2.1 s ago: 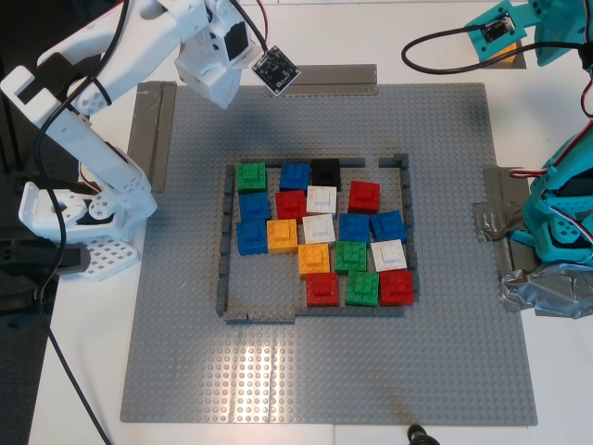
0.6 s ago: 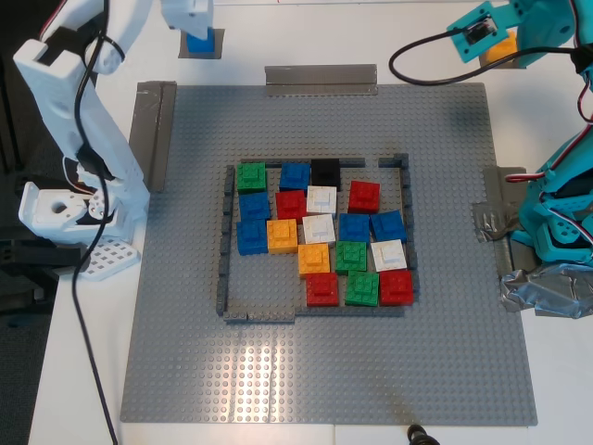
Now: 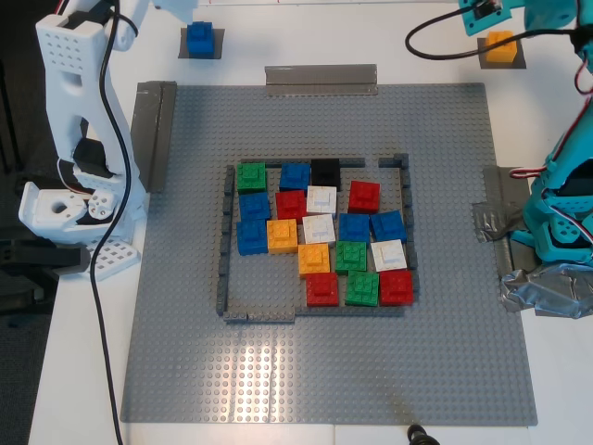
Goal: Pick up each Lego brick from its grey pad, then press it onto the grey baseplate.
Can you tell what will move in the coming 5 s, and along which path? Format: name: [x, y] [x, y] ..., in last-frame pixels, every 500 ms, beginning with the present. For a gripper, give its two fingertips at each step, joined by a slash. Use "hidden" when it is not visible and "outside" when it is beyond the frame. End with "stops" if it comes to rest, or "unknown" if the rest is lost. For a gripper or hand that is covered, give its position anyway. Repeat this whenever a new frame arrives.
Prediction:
blue Lego brick: [200, 39] [200, 39] [200, 39] [200, 39] [200, 39] [200, 39] [200, 39] [197, 20] [202, 47] [214, 113] [226, 179]
robot's left gripper: [524, 35]/[524, 35] [521, 10]/outside [509, 19]/outside [500, 37]/[496, 15] [498, 39]/[494, 18] [505, 43]/[501, 22] [505, 49]/[501, 29] [504, 46]/[500, 26] [504, 53]/[499, 33] [501, 59]/[499, 47] [502, 57]/[501, 51]
robot's right gripper: [192, 23]/[192, 22] [194, 38]/[197, 20] [197, 39]/[199, 21] [204, 41]/[206, 23] [204, 40]/[206, 23] [201, 41]/[202, 24] [201, 39]/[201, 32] [194, 21]/[195, 13] [191, 11]/[194, 3] [210, 77]/[219, 70] [212, 177]/[223, 175]

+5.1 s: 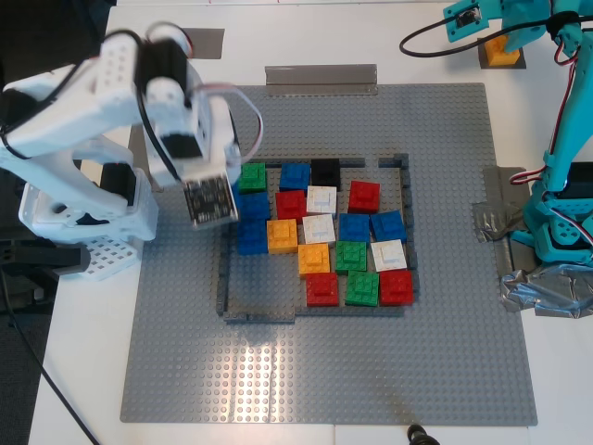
blue Lego brick: [228, 192] [260, 258] [275, 275] [283, 274] [283, 267] stops
orange Lego brick: [502, 49] [510, 42] [491, 63] [468, 85] [447, 95] [425, 103] [413, 116] [401, 129] hidden hidden hidden
robot's left gripper: [502, 57]/[501, 51] [514, 42]/[512, 36] [488, 28]/[484, 21] [471, 79]/[465, 73] [445, 94]/[438, 88] [426, 93]/[421, 86] [419, 114]/[410, 114] [402, 122]/[393, 121] [391, 136]/[383, 136] [382, 141]/[373, 140] [377, 148]/[369, 147]
robot's right gripper: [212, 192]/[223, 190] [244, 252]/[255, 251] [262, 276]/[272, 275] [272, 270]/[282, 269] [273, 263]/[283, 263] [269, 263]/[287, 262] [279, 234]/[301, 232] [250, 162]/[250, 162] [240, 81]/[240, 81] [211, 66]/[211, 65] [200, 71]/[200, 70]

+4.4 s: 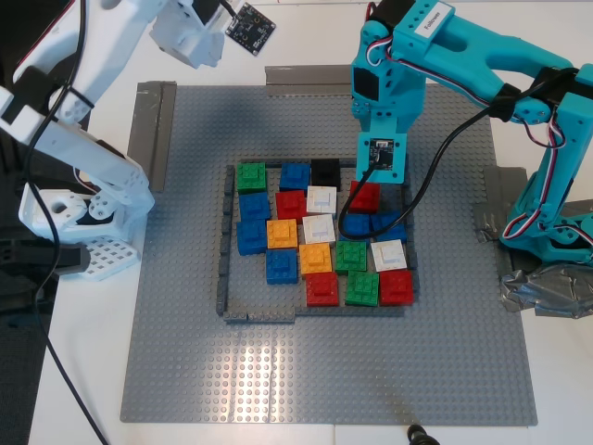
robot's left gripper: [386, 143]/[377, 142] [378, 146]/[370, 145] [369, 151]/[361, 150] [369, 155]/[361, 154] [369, 158]/[361, 157] [370, 165]/[361, 163] [362, 167]/[353, 165] [367, 176]/[358, 175] [362, 175]/[354, 174] [358, 178]/[349, 177] [357, 179]/[349, 177]
robot's right gripper: [217, 63]/[217, 63] [202, 69]/[203, 69] [196, 74]/[196, 74] [194, 78]/[195, 77] [193, 80]/[193, 79] [189, 83]/[189, 82] [188, 81]/[189, 81] [185, 85]/[186, 85] [184, 86]/[184, 86] [181, 90]/[182, 89] [179, 87]/[180, 86]

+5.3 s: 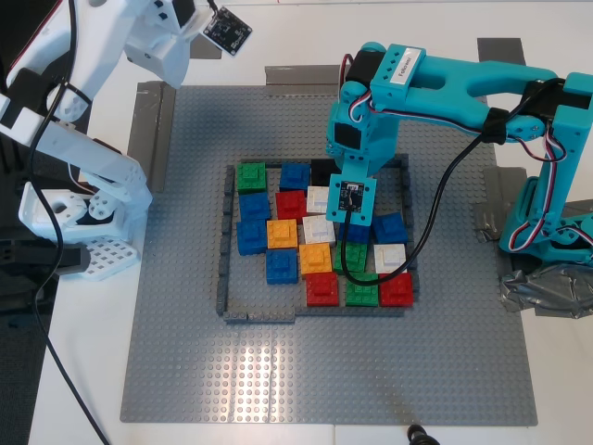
robot's left gripper: [355, 178]/[347, 177] [355, 179]/[347, 177] [354, 178]/[346, 177] [355, 179]/[347, 177] [358, 180]/[343, 177] [357, 173]/[322, 164] [368, 170]/[333, 162] [400, 93]/[372, 72] [527, 34]/[527, 34] [541, 46]/[541, 46] [544, 38]/[544, 38]
robot's right gripper: [180, 87]/[180, 87] [181, 88]/[181, 88] [181, 88]/[181, 88] [181, 88]/[181, 88] [185, 84]/[185, 83] [190, 85]/[190, 85] [188, 85]/[189, 84] [192, 76]/[192, 76] [190, 73]/[190, 72] [191, 71]/[191, 71] [197, 75]/[197, 74]

